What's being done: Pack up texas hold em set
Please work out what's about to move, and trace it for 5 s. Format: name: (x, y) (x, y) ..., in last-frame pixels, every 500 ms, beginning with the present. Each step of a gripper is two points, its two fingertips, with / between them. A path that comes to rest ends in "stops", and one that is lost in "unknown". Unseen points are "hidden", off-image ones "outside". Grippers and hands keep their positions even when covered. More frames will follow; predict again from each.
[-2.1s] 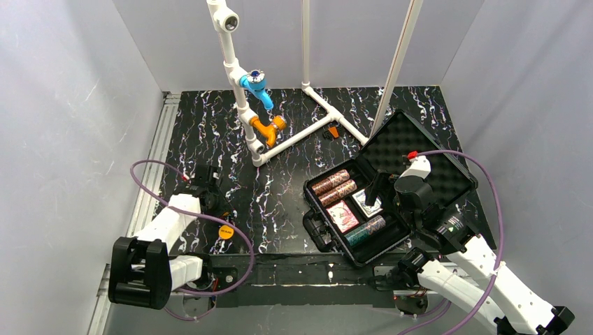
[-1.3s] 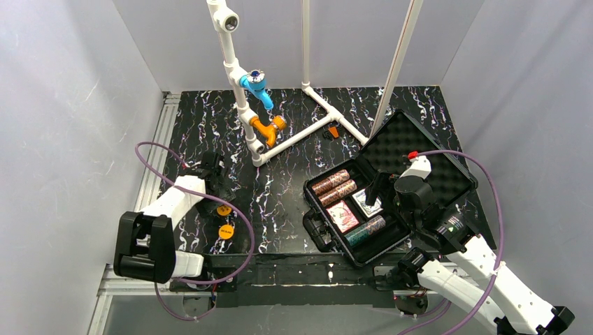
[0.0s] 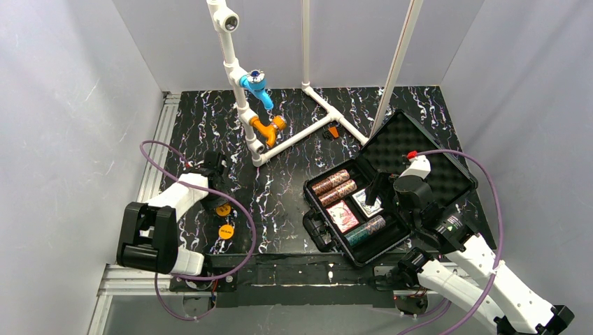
orange blind button: (223, 210) (225, 210) (230, 209) (242, 211) (255, 214) (268, 215) (287, 216) (298, 216) (306, 215) (314, 214) (326, 213)
left gripper: (230, 203)/(215, 211) (229, 203)/(218, 209) (234, 203)/(224, 209) (246, 205)/(236, 211) (260, 208)/(251, 214) (274, 211)/(265, 217) (294, 213)/(285, 217) (305, 213)/(297, 218) (314, 213)/(305, 218) (323, 212)/(314, 217) (334, 211)/(326, 215)

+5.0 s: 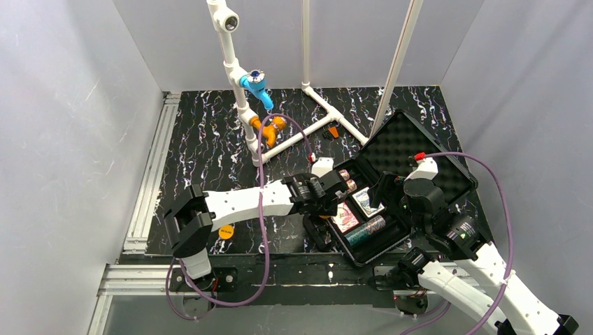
orange blind button: (325, 213) (334, 211) (338, 214) stops
left gripper: (334, 211)/(325, 216) (343, 209)/(335, 213) (347, 212)/(338, 216) (351, 214)/(339, 217) (346, 215)/(329, 220) (297, 219)/(285, 234) (259, 221)/(251, 244) (255, 211)/(245, 240) (251, 202)/(240, 236) (246, 194)/(236, 233) (243, 223)/(222, 237)
right gripper: (372, 206)/(388, 211) (372, 206)/(388, 211) (372, 206)/(388, 211) (373, 205)/(389, 210) (374, 200)/(389, 206) (367, 197)/(384, 202) (362, 194)/(381, 199) (360, 195)/(378, 200) (358, 196)/(376, 200) (354, 196)/(372, 201) (352, 196)/(370, 200)

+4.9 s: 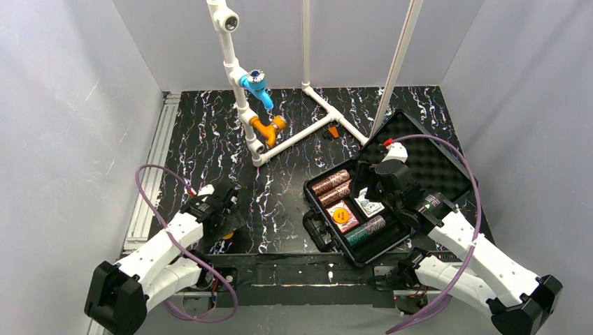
orange blind button: (226, 231) (226, 231) (227, 231) (236, 226) (247, 223) (251, 224) (254, 224) (255, 225) (255, 225) hidden hidden
left gripper: (244, 223)/(222, 237) (241, 223)/(221, 235) (239, 224)/(223, 233) (244, 221)/(231, 229) (253, 220)/(241, 227) (258, 221)/(246, 227) (260, 221)/(248, 227) (261, 222)/(249, 227) (262, 223)/(251, 228) (267, 227)/(256, 231) (273, 231)/(264, 235)
right gripper: (352, 196)/(370, 200) (354, 197)/(371, 201) (354, 197)/(372, 201) (354, 197)/(372, 201) (354, 197)/(371, 201) (353, 197)/(370, 201) (353, 197)/(370, 201) (353, 197)/(369, 201) (352, 198)/(369, 201) (347, 200)/(365, 202) (326, 203)/(340, 206)

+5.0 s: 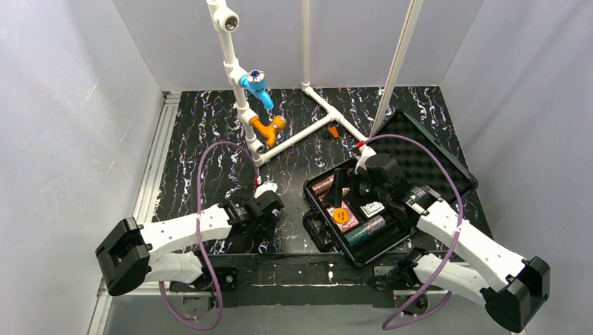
orange blind button: hidden hidden hidden hidden hidden hidden hidden hidden (318, 222) (336, 210) (351, 202)
left gripper: (273, 231)/(264, 235) (279, 236)/(270, 240) (289, 236)/(281, 241) (301, 235)/(293, 240) (312, 233)/(304, 239) (315, 231)/(307, 238) (319, 228)/(311, 236) (319, 227)/(311, 234) (319, 226)/(310, 233) (276, 193)/(307, 226) (252, 186)/(295, 221)
right gripper: (326, 203)/(340, 206) (314, 207)/(331, 211) (309, 212)/(329, 214) (310, 214)/(327, 216) (313, 216)/(326, 220) (314, 217)/(325, 221) (316, 217)/(324, 223) (317, 218)/(322, 223) (319, 218)/(322, 223) (336, 209)/(339, 214) (350, 202)/(354, 207)

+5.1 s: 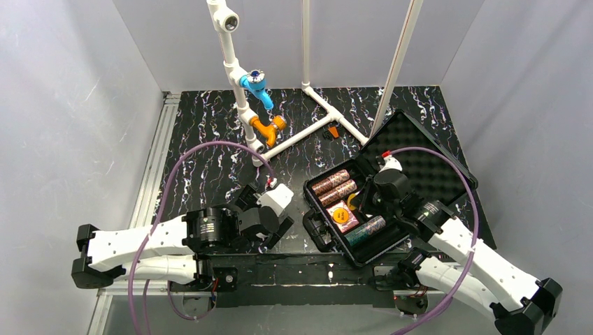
orange blind button: (354, 201) (364, 188) (370, 190) (370, 195) (369, 198) stops
right gripper: (353, 201)/(357, 205) (363, 186)/(367, 191) (369, 189)/(372, 194) (368, 194)/(372, 198) (368, 196)/(372, 201) (367, 195)/(372, 201) (368, 195)/(373, 201) (370, 194)/(379, 202) (379, 178)/(389, 186) (393, 146)/(405, 153) (410, 116)/(422, 125)

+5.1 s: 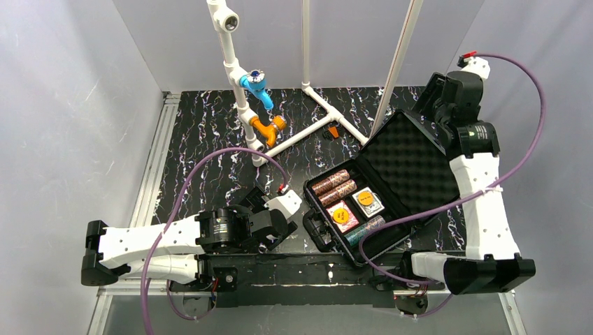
black poker case: (386, 189) (386, 189) (386, 189) (386, 189) (385, 189) (384, 189) (380, 190) (374, 194) (367, 200) (361, 209) (361, 210)
right gripper: (414, 110)/(426, 118) (434, 99)/(445, 109) (442, 118)/(452, 125) (436, 134)/(446, 141) (433, 135)/(443, 143) (429, 136)/(438, 143) (423, 140)/(432, 148) (407, 150)/(417, 158) (391, 160)/(403, 168) (375, 170)/(389, 175) (368, 170)/(383, 176)

